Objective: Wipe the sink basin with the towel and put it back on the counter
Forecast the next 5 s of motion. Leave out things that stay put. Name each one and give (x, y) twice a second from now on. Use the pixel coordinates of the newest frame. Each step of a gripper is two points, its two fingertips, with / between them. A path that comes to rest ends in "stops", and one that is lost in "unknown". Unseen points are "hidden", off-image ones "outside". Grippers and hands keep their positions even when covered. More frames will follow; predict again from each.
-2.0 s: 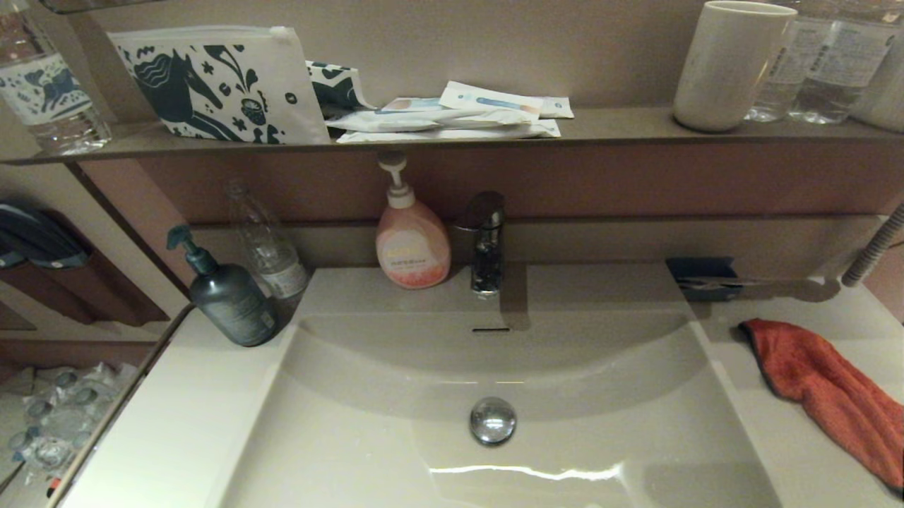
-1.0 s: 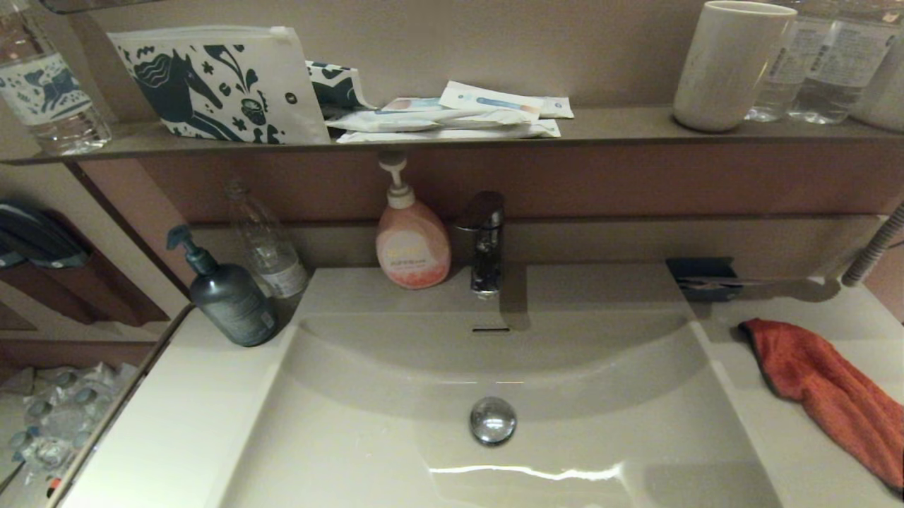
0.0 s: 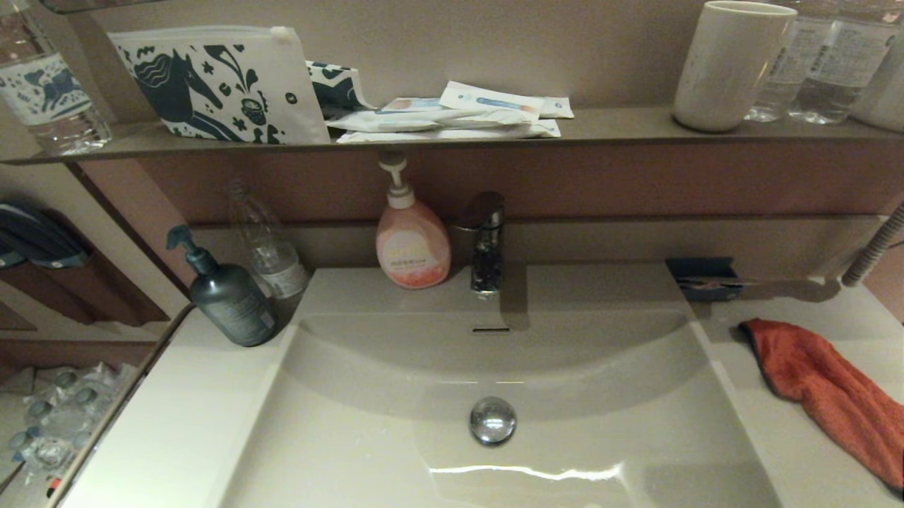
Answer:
robot's left gripper: outside (39, 458)/(41, 459) (103, 353)/(105, 353) (172, 300)/(173, 300) (286, 255)/(288, 255) (393, 248)/(394, 248) (461, 260)/(463, 260) (479, 238)/(480, 238) (474, 208)/(475, 208) (460, 201)/(462, 201) (463, 187)/(464, 187)

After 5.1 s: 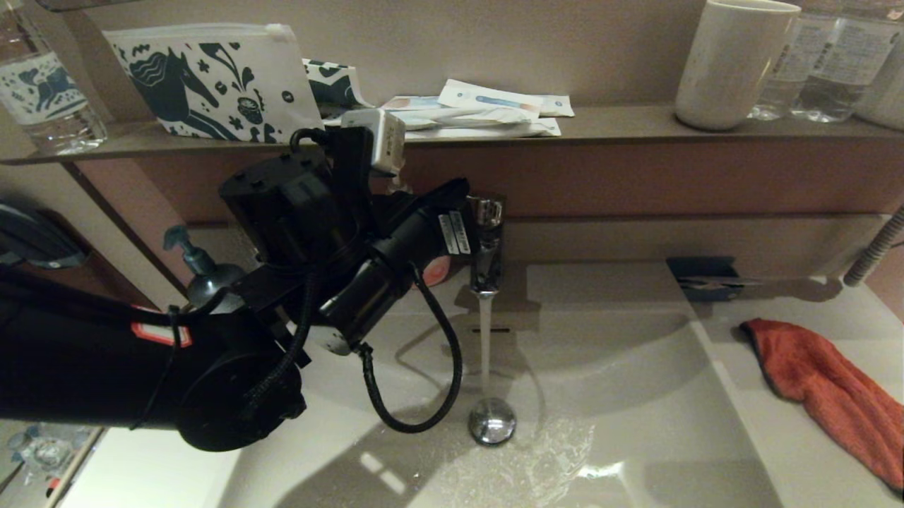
robot's left gripper: (465, 186)/(467, 186) (481, 179)/(482, 180) (476, 223)/(477, 223) (449, 202)/(450, 202) (312, 239)/(313, 239) (152, 282)/(154, 282) (2, 332)/(4, 332) (21, 479)/(23, 479) outside stops

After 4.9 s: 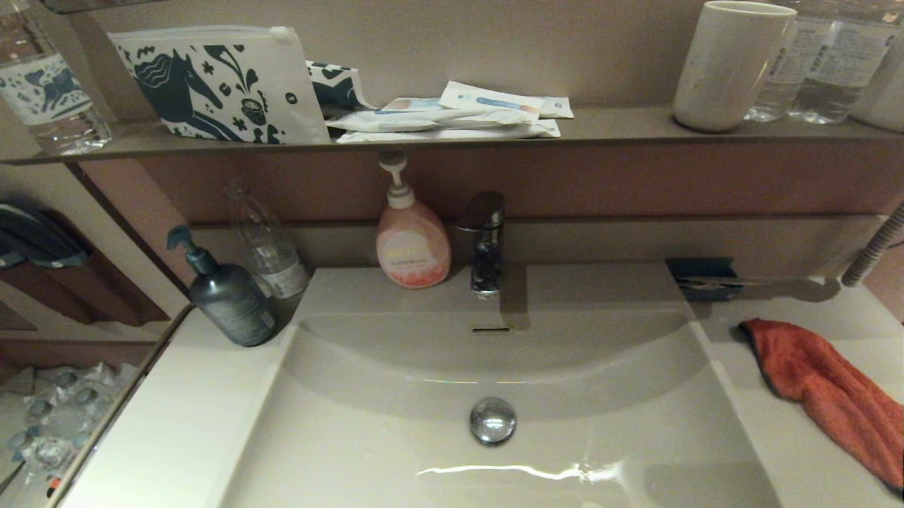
robot's right gripper: outside outside outside outside outside outside (899, 396)/outside (844, 408)/(901, 398) (818, 396)/(881, 383) (796, 390)/(841, 380) (827, 386)/(829, 385)

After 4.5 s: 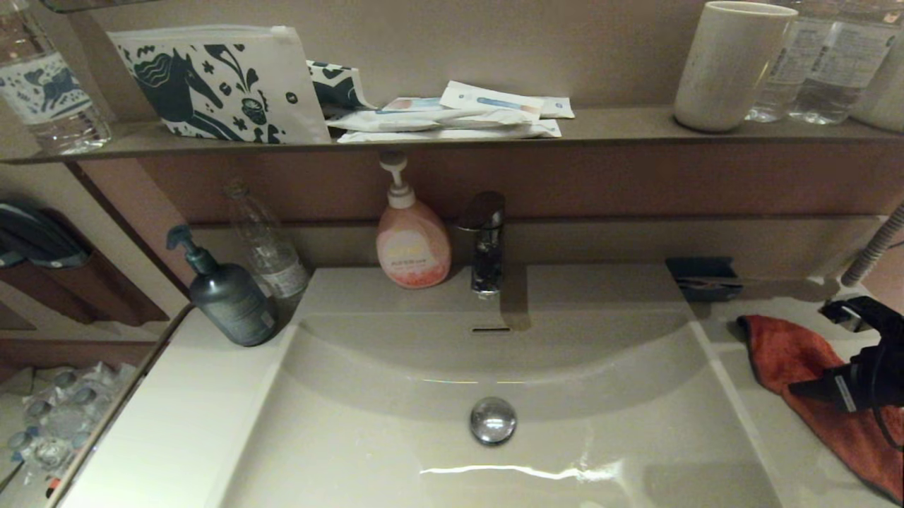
orange-red towel: (829, 394) (840, 394) (850, 394) (775, 400) (644, 412) (510, 433) (407, 480) hidden (378, 457) (375, 437) (389, 413)
robot's right gripper: (795, 391)/(843, 379) (826, 386)/(828, 385) (856, 375)/(858, 375) (827, 345)/(830, 345) (711, 320)/(714, 320) (499, 382)/(501, 382) (373, 439)/(375, 438) (375, 485)/(377, 484) (358, 484)/(361, 483) (362, 445)/(364, 444) (397, 403)/(399, 403)

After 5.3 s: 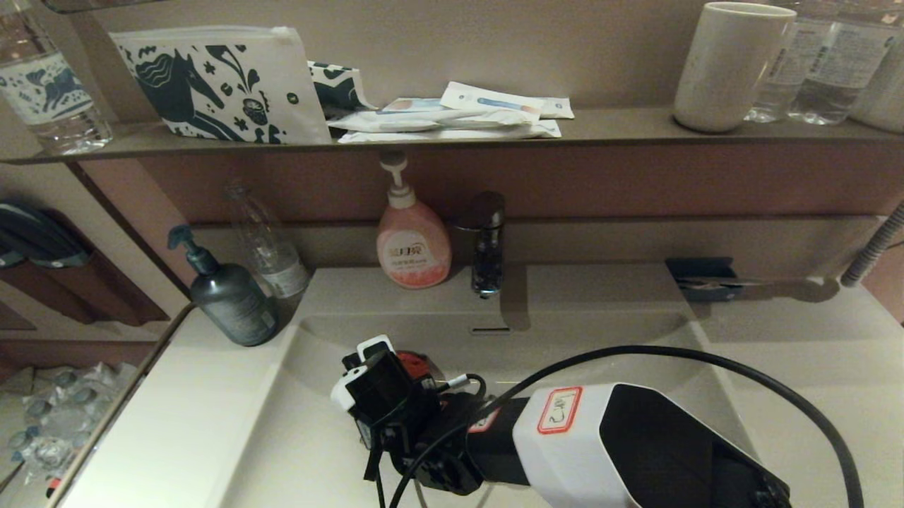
orange-red towel: (404, 398) (442, 392) (485, 390) (543, 420) (605, 462) (603, 485) (575, 498) (500, 495) hidden (415, 452) (431, 438)
robot's right gripper: (410, 397)/(411, 396) (453, 394)/(455, 393) (508, 382)/(510, 381) (566, 393)/(568, 392) (627, 421)/(628, 420) (669, 484)/(671, 482) outside (491, 485)/(493, 484) (411, 474)/(413, 473) (411, 418)/(413, 417) (460, 383)/(461, 382)

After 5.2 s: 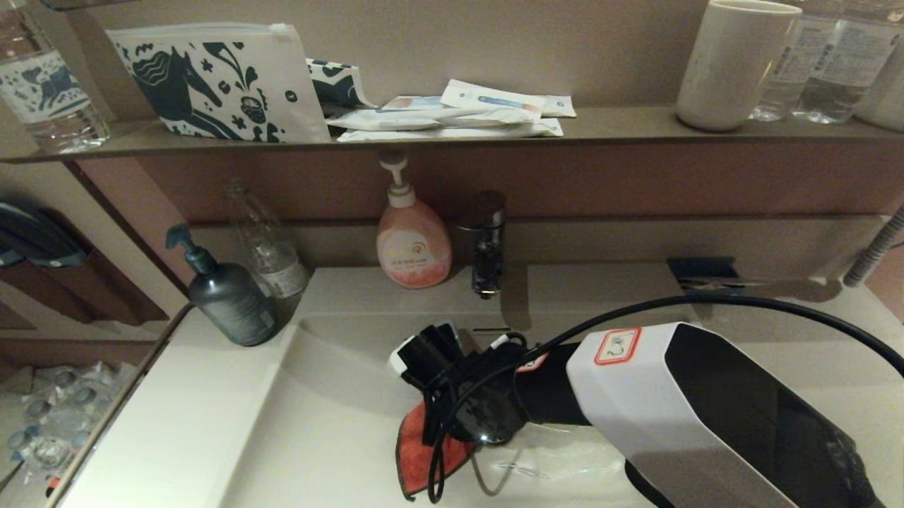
orange-red towel: (441, 430) (485, 390) (534, 405) (529, 444) (509, 453) (464, 419) (441, 391) (478, 383) (548, 422) (576, 459) (540, 497)
robot's right gripper: (476, 380)/(477, 380) (530, 393)/(531, 392) (578, 415)/(580, 414) (556, 459)/(558, 459) (483, 474)/(485, 473) (434, 429)/(435, 429) (476, 397)/(478, 397) (536, 410)/(537, 410) (613, 442)/(615, 442) (639, 495)/(641, 495) (529, 507)/(530, 506)

